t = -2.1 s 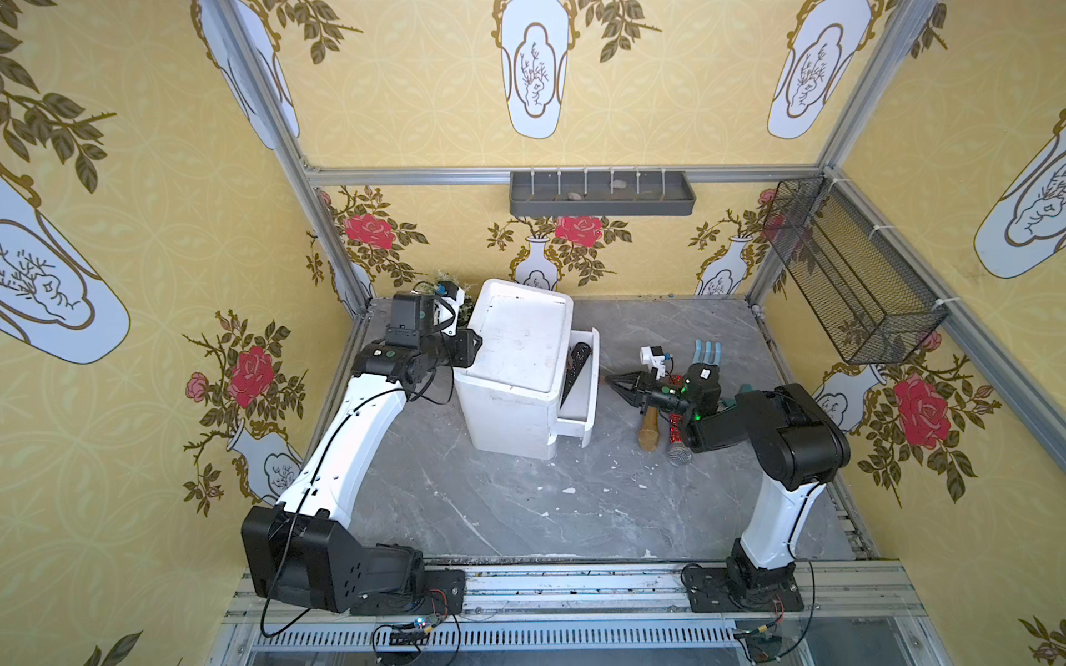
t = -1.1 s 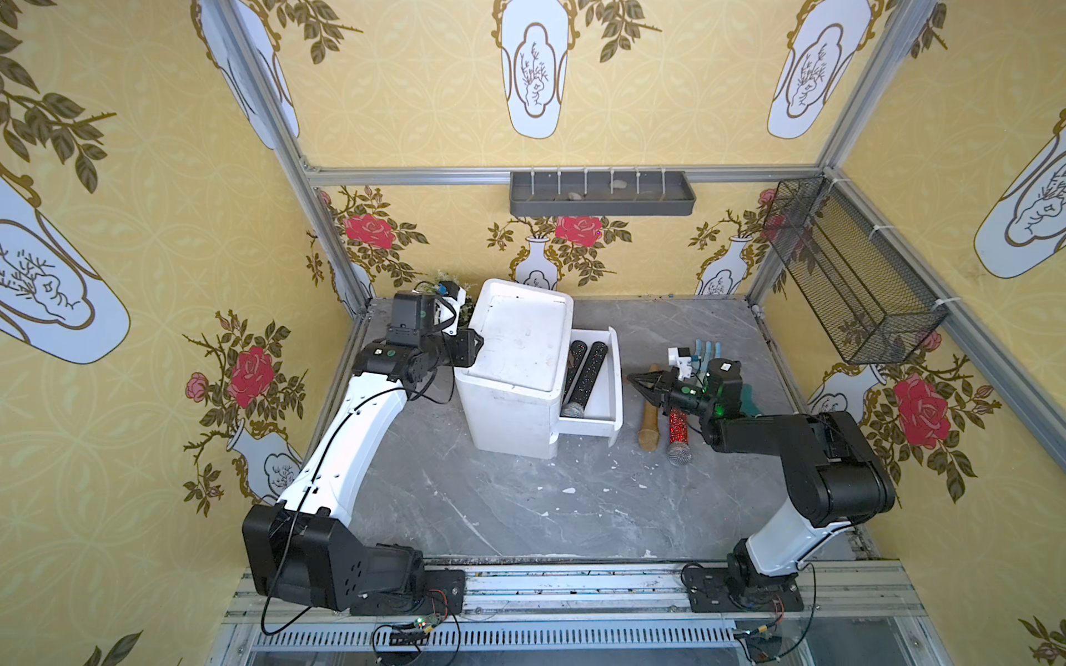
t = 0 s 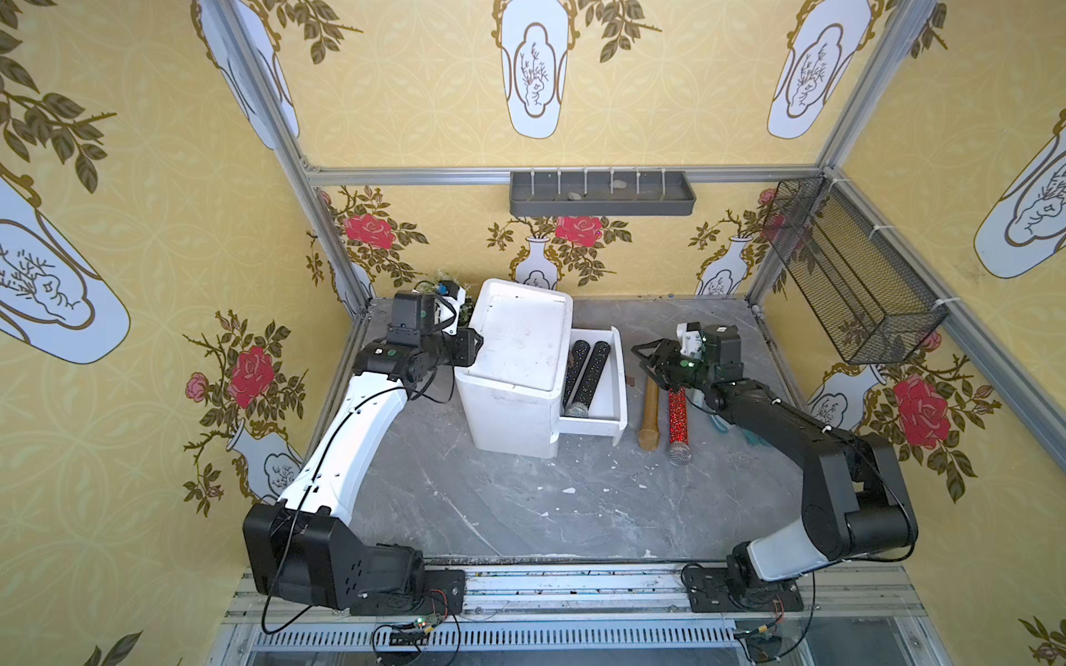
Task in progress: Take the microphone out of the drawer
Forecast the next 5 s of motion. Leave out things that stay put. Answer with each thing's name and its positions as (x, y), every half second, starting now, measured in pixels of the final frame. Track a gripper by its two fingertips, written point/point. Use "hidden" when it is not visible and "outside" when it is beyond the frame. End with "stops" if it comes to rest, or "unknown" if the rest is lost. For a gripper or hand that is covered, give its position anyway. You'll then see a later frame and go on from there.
black glitter microphone: (588, 380) (588, 380) (586, 386) (585, 393) (585, 395) (585, 395) (585, 395) (582, 387) (586, 379) (611, 364) (672, 362)
robot's right gripper: (632, 349)/(639, 363) (596, 337)/(611, 351) (574, 366)/(592, 379) (581, 379)/(597, 393) (582, 388)/(598, 403) (579, 392)/(595, 406) (582, 396)/(592, 404) (580, 384)/(591, 392) (585, 369)/(597, 377) (607, 347)/(621, 354) (675, 340)/(689, 349)

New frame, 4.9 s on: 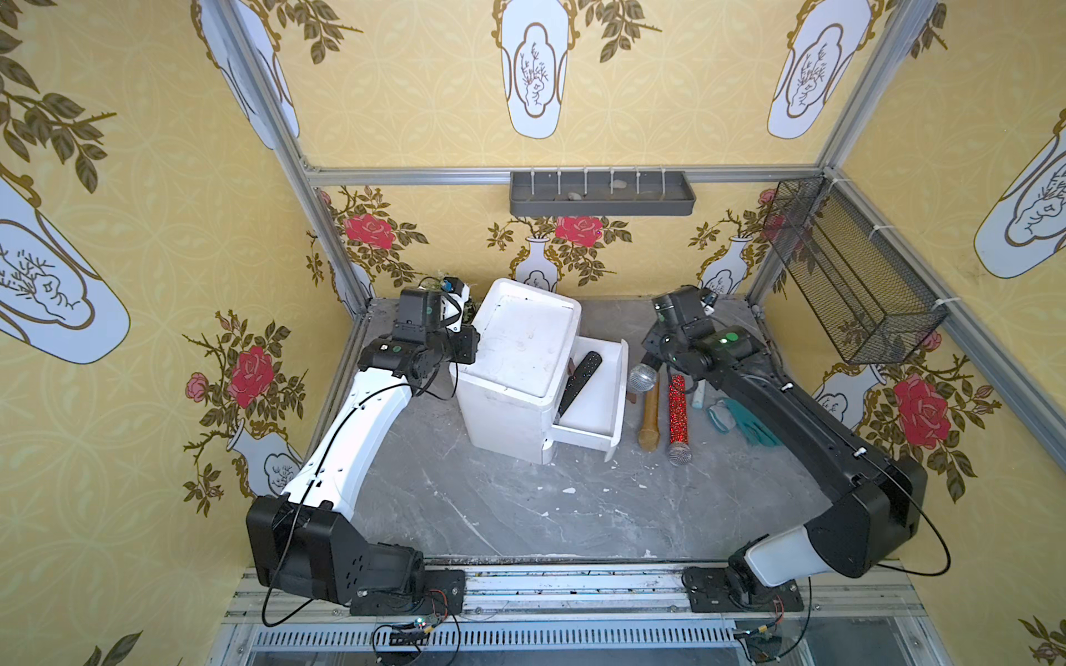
black glitter microphone: (655, 356) (735, 383) (724, 416) (696, 423) (686, 420) (680, 417) stops
red glitter microphone: (678, 416) (678, 416) (678, 416) (676, 416) (665, 415) (658, 414) stops
robot's right gripper: (655, 336)/(669, 345) (730, 377)/(744, 388) (715, 420)/(729, 428) (686, 425)/(701, 428) (675, 424)/(690, 426) (669, 421)/(685, 424) (671, 403)/(693, 409) (641, 362)/(663, 372) (590, 361)/(609, 374) (583, 362)/(598, 379) (579, 356)/(593, 373)

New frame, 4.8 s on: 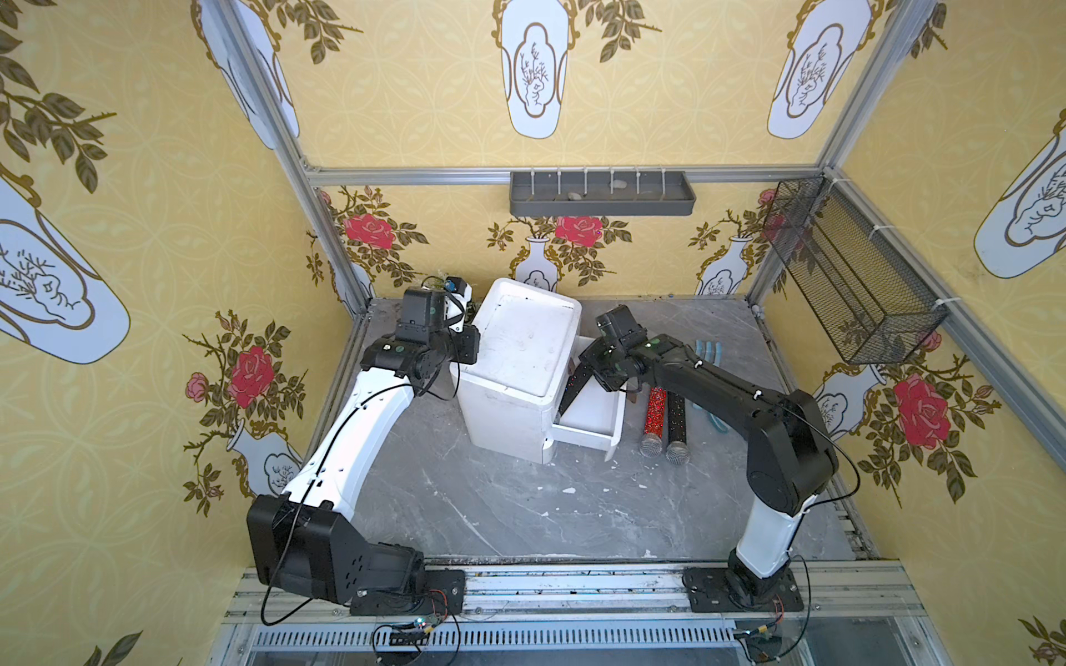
black glitter microphone: (573, 386) (573, 386) (573, 386) (574, 385) (581, 379) (611, 366) (645, 353) (716, 380) (732, 414) (711, 421) (690, 417)
robot's right gripper: (582, 358)/(596, 375) (576, 357)/(591, 374) (577, 361)/(591, 376) (578, 359)/(588, 369) (593, 344)/(604, 353) (603, 328)/(616, 336) (653, 305)/(667, 314) (748, 335)/(762, 345) (737, 388)/(751, 396) (699, 390)/(713, 394) (685, 389)/(698, 393)

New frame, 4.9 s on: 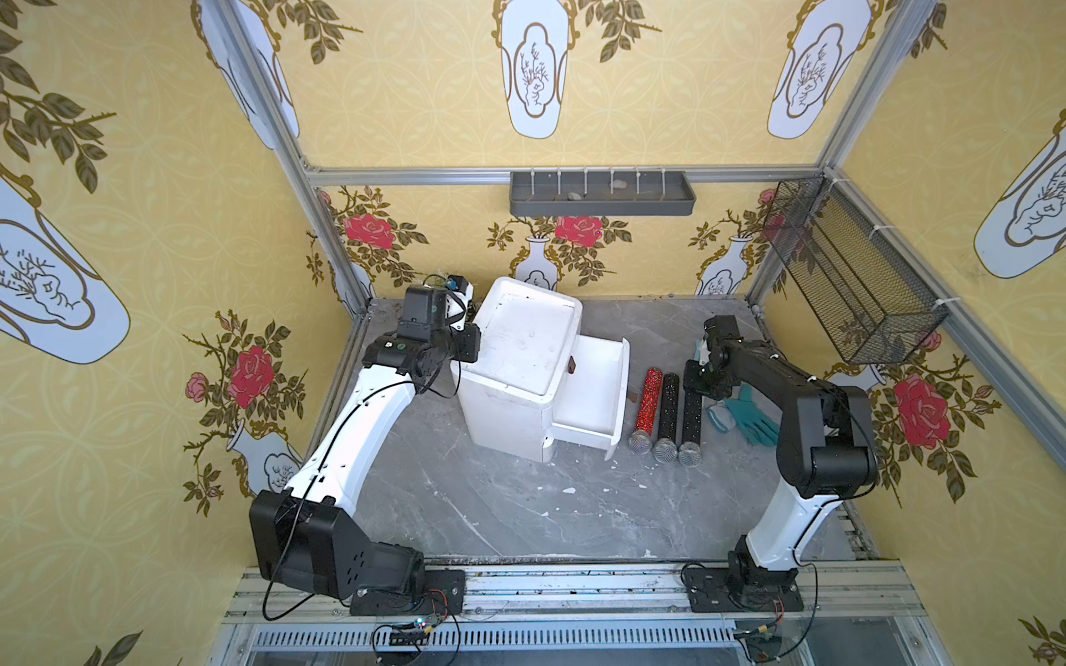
white plastic drawer: (590, 393) (590, 393) (590, 393) (590, 393) (590, 393) (584, 392) (575, 390) (560, 387) (552, 386) stops
red glitter microphone: (646, 410) (634, 404) (621, 401) stops
robot's right gripper: (686, 387)/(700, 391) (680, 391)/(694, 395) (679, 363)/(703, 373) (672, 369)/(672, 370) (639, 390)/(640, 391) (621, 391)/(621, 391) (604, 385)/(605, 386) (583, 377)/(584, 378) (569, 375)/(570, 376) (574, 381)/(578, 385) (580, 398)/(584, 402)

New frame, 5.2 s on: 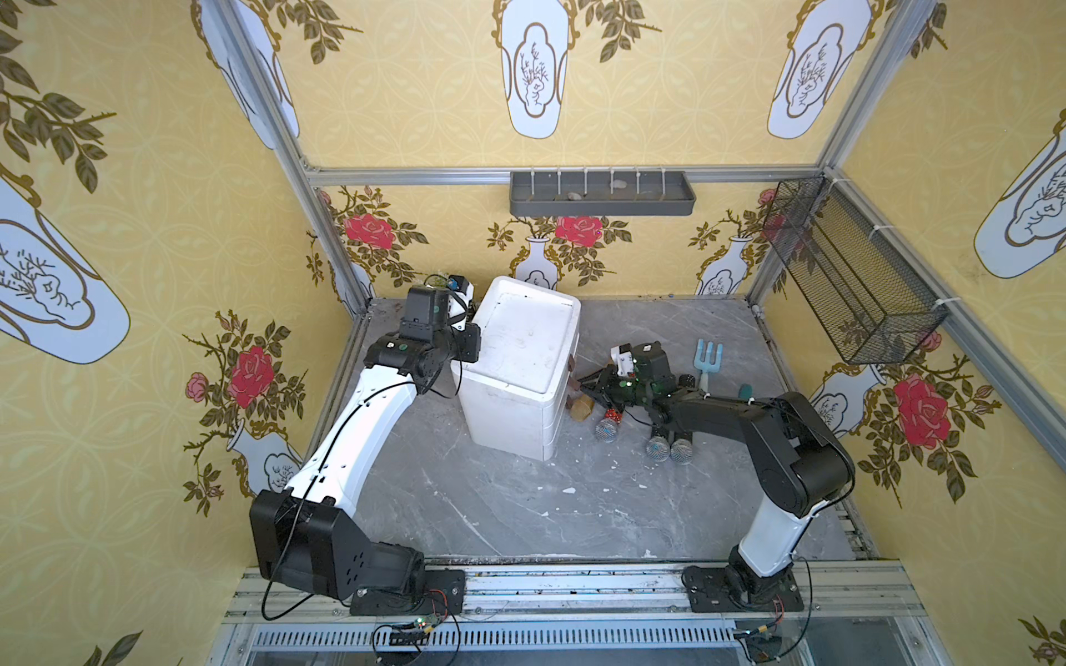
red glitter microphone: (618, 401) (621, 403) (624, 404) (641, 409) stops
gold microphone: (596, 388) (602, 392) (607, 396) (624, 400) (628, 401) (627, 401) (624, 400) (621, 400) (619, 399) (612, 396) (602, 393)
robot's right gripper: (577, 383)/(580, 387) (580, 389)/(580, 389) (590, 396)/(591, 396) (612, 403)/(613, 404) (587, 389)/(594, 395) (580, 399)/(587, 408) (569, 390)/(574, 404) (569, 391)/(574, 403) (569, 396)/(572, 411) (573, 398)/(574, 413) (569, 392)/(568, 406)

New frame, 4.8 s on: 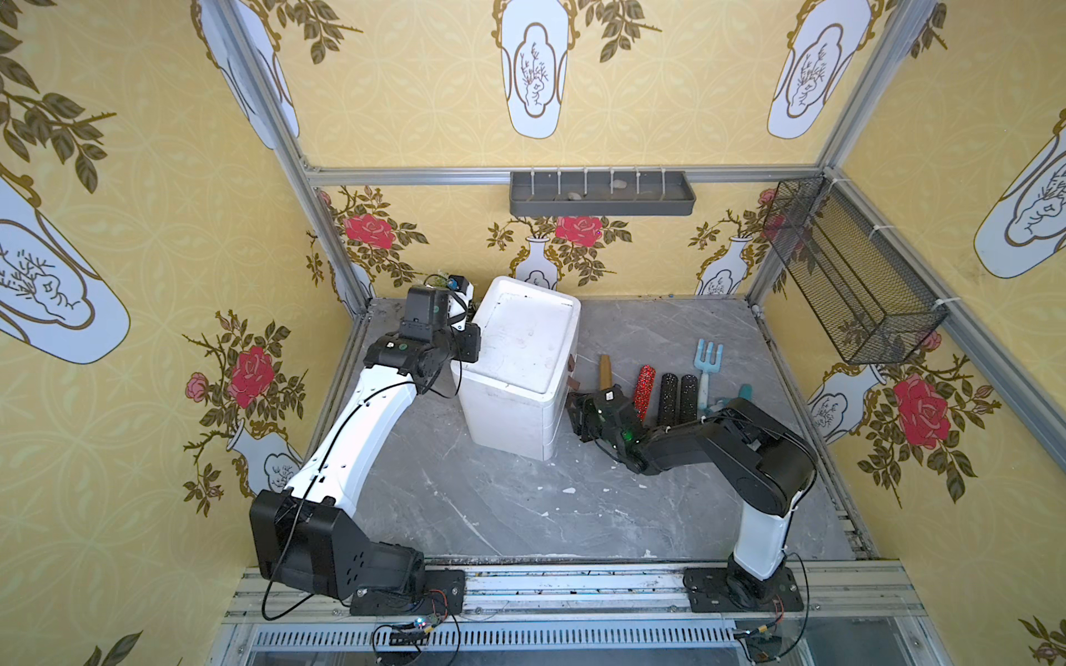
white plastic drawer: (545, 405) (543, 403) (548, 406) (564, 410) (580, 414) stops
gold microphone: (606, 395) (595, 390) (598, 391) (614, 393) (630, 394) stops
robot's right gripper: (570, 394)/(570, 409) (568, 392)/(567, 398) (575, 398)/(575, 400) (599, 405)/(600, 406) (622, 411)/(622, 412) (632, 414)/(632, 416) (631, 385)/(638, 403) (599, 377)/(613, 389) (579, 394)/(596, 404) (577, 403)/(596, 410) (580, 407)/(599, 413)

